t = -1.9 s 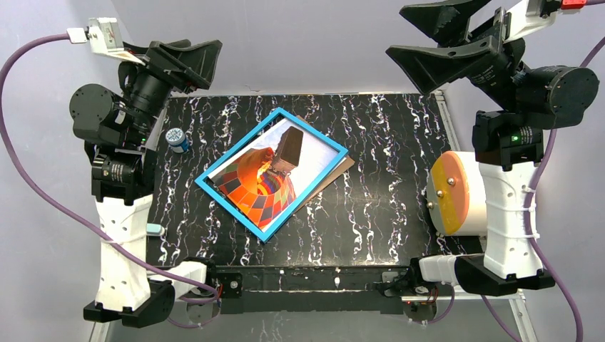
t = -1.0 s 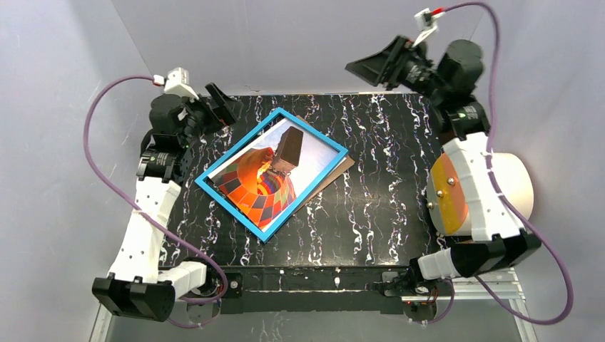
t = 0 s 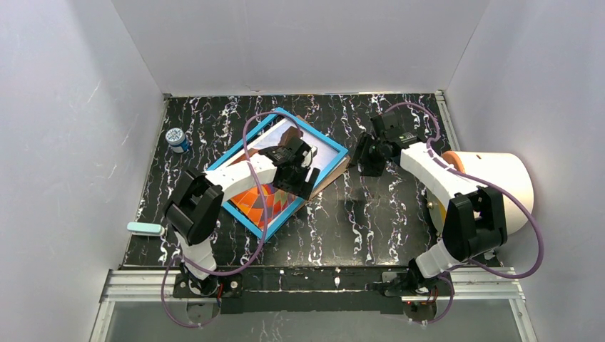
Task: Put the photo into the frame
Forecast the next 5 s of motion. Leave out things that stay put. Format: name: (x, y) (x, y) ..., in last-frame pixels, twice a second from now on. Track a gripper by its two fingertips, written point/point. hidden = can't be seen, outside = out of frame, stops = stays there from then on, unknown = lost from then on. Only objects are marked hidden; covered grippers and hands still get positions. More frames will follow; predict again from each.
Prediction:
blue picture frame: (271, 174) (273, 171) (275, 167) (282, 162) (280, 159) (281, 148) (309, 147) (337, 145) (357, 144) (358, 147) (352, 160)
hot air balloon photo: (273, 175) (275, 175) (277, 175) (283, 176) (286, 176) (287, 177) (288, 177) (288, 177) (288, 177) (287, 177) (274, 176)
clear plastic sheet: (273, 175) (275, 175) (277, 175) (283, 176) (286, 176) (287, 177) (288, 177) (288, 177) (288, 177) (287, 177) (277, 176)
robot's left gripper: (291, 192)/(309, 198) (298, 198)/(306, 202) (304, 189)/(308, 191) (311, 178)/(315, 179) (308, 174)/(312, 176) (289, 123)/(319, 128) (267, 114)/(300, 115) (266, 143)/(296, 144) (274, 177)/(291, 175) (257, 177)/(270, 174) (230, 171)/(244, 166)
robot's right gripper: (347, 166)/(361, 173) (347, 172)/(360, 179) (343, 169)/(356, 178) (321, 162)/(334, 177) (312, 156)/(316, 161) (305, 128)/(309, 133) (321, 125)/(325, 131) (373, 127)/(378, 131) (383, 124)/(390, 128) (384, 128)/(390, 131) (379, 135)/(385, 139)

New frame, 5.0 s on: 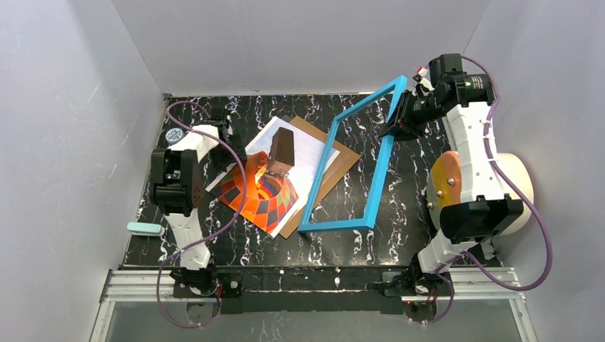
blue picture frame: (352, 162) (348, 162) (342, 154) (340, 145) (350, 133) (356, 126) (361, 121) (367, 116) (377, 135) (379, 150) (381, 163)
robot's left gripper: (231, 171)/(246, 165) (309, 123)/(330, 117) (357, 138)/(376, 132) (373, 147)/(378, 145) (378, 135)/(381, 133) (377, 117)/(380, 115) (379, 107)/(381, 105) (360, 110)/(371, 98) (313, 109)/(328, 96) (284, 141)/(303, 133) (324, 187)/(337, 183)
robot's right gripper: (379, 135)/(385, 139) (375, 130)/(381, 135) (371, 123)/(376, 128) (369, 120)/(373, 126) (365, 110)/(370, 126) (374, 95)/(374, 108) (373, 82)/(372, 90) (369, 78)/(370, 83) (372, 108)/(375, 113) (343, 128)/(348, 131) (341, 134)/(345, 138)

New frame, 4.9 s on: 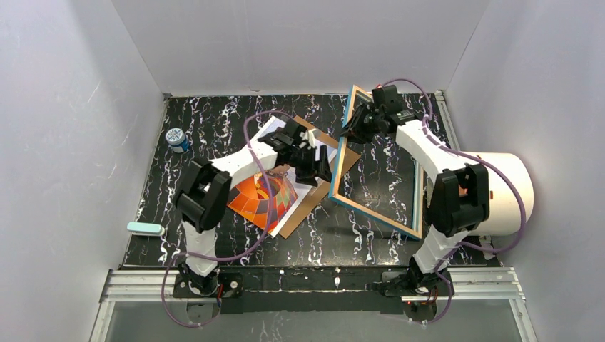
blue picture frame: (381, 163) (382, 163) (382, 165) (376, 169) (355, 172) (346, 173) (342, 172) (341, 172) (341, 172) (344, 172) (349, 173)
hot air balloon photo: (273, 176) (270, 174) (259, 169) (238, 160) (247, 163) (247, 163) (246, 163) (246, 164) (244, 162) stops
brown backing board: (291, 175) (287, 173) (276, 168) (257, 159) stops
clear plastic sheet: (276, 176) (273, 174) (261, 169) (240, 160) (249, 163) (249, 163) (248, 163) (248, 164) (246, 162) stops
robot's left gripper: (320, 184)/(333, 180) (337, 192)/(349, 186) (321, 177)/(332, 172) (300, 162)/(311, 155) (281, 147)/(295, 139) (270, 148)/(285, 141) (264, 150)/(280, 143) (259, 141)/(278, 134) (257, 158)/(273, 152) (238, 148)/(257, 140) (231, 130)/(252, 124)
robot's right gripper: (339, 134)/(344, 137) (345, 130)/(349, 134) (345, 130)/(349, 134) (331, 149)/(336, 152) (306, 154)/(312, 158) (297, 157)/(303, 160) (293, 152)/(306, 159) (300, 129)/(318, 136) (290, 140)/(301, 144) (278, 158)/(287, 162) (285, 151)/(301, 157)

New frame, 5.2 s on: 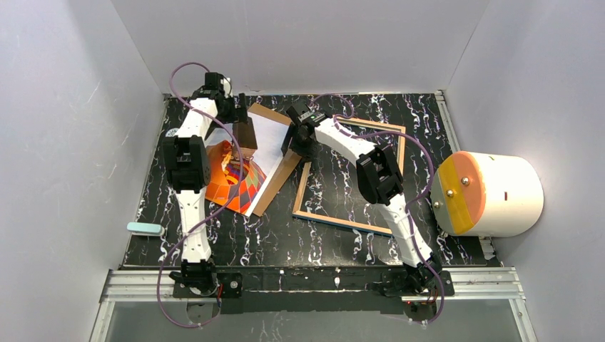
hot air balloon photo: (242, 161) (241, 161) (240, 163) (234, 167) (231, 165) (231, 165) (231, 165) (231, 165) (232, 169) (231, 184) (228, 194)
brown backing board: (256, 159) (256, 159) (255, 159) (247, 158) stops
clear plastic sheet: (244, 161) (244, 161) (243, 163) (237, 167) (234, 165) (234, 165) (234, 165) (234, 165) (234, 169) (233, 183) (231, 192)
robot's left gripper: (227, 127)/(248, 122) (214, 133)/(236, 129) (204, 136)/(226, 131) (195, 150)/(217, 143) (195, 154)/(218, 147) (207, 138)/(227, 128) (238, 151)/(254, 143) (240, 156)/(254, 150) (242, 159)/(257, 154) (243, 178)/(258, 173) (239, 191)/(255, 186)
robot's right gripper: (286, 154)/(303, 161) (284, 156)/(301, 164) (285, 156)/(300, 164) (275, 152)/(289, 158) (273, 149)/(288, 154) (281, 149)/(290, 153) (277, 137)/(285, 140) (278, 134)/(286, 139) (272, 139)/(280, 146) (276, 137)/(285, 141) (278, 135)/(287, 138)

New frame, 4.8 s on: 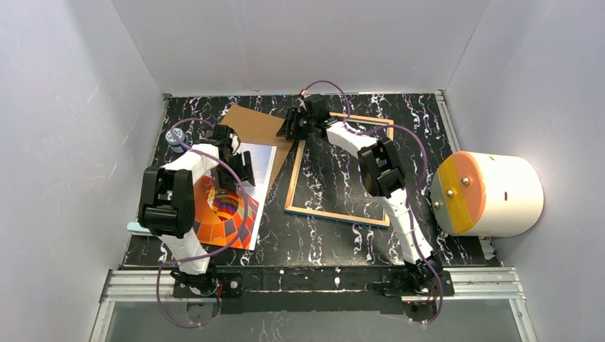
hot air balloon photo: (228, 194) (228, 194) (226, 194) (226, 194) (226, 193) (225, 193) (225, 192) (223, 190) (229, 183) (252, 167) (253, 168)
clear plastic sheet: (231, 192) (230, 192) (230, 192) (230, 192) (230, 192) (230, 192) (230, 191) (228, 189) (234, 183) (255, 167) (257, 168)
robot's left gripper: (239, 190)/(255, 185) (239, 192)/(255, 187) (237, 172)/(254, 167) (230, 170)/(248, 163) (224, 198)/(234, 195) (222, 208)/(230, 205) (221, 209)/(230, 205) (221, 206)/(231, 203) (220, 185)/(233, 180) (226, 184)/(244, 175) (229, 187)/(243, 180)
robot's right gripper: (278, 133)/(287, 136) (273, 143)/(282, 145) (277, 157)/(286, 159) (263, 195)/(273, 198) (260, 212)/(273, 217) (254, 202)/(267, 208) (250, 202)/(262, 209) (250, 205)/(254, 208) (258, 202)/(258, 202) (286, 179)/(286, 179) (283, 169)/(290, 174)

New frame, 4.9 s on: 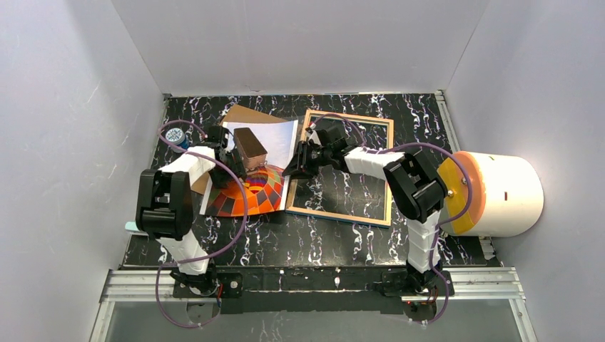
hot air balloon photo: (253, 168) (251, 167) (250, 166) (250, 165) (248, 162) (248, 162) (248, 161) (249, 161) (249, 161) (244, 161) (241, 166)
clear plastic sheet: (257, 168) (256, 167) (255, 166) (254, 165) (253, 161) (252, 161) (253, 160) (254, 160) (255, 159) (262, 152) (287, 146)
robot's left gripper: (230, 187)/(244, 180) (228, 186)/(240, 181) (227, 186)/(239, 182) (220, 187)/(233, 182) (216, 186)/(229, 181) (216, 186)/(229, 181) (217, 186)/(230, 181) (217, 186)/(230, 181) (214, 186)/(229, 179) (205, 152)/(225, 142) (224, 145)/(243, 133)
robot's right gripper: (283, 173)/(289, 176) (284, 154)/(291, 160) (289, 143)/(290, 145) (291, 145)/(291, 145) (288, 136)/(289, 137) (286, 134)/(288, 136) (285, 138)/(288, 141) (287, 136)/(288, 137) (290, 135)/(290, 135) (292, 117)/(292, 117) (314, 110)/(314, 110)

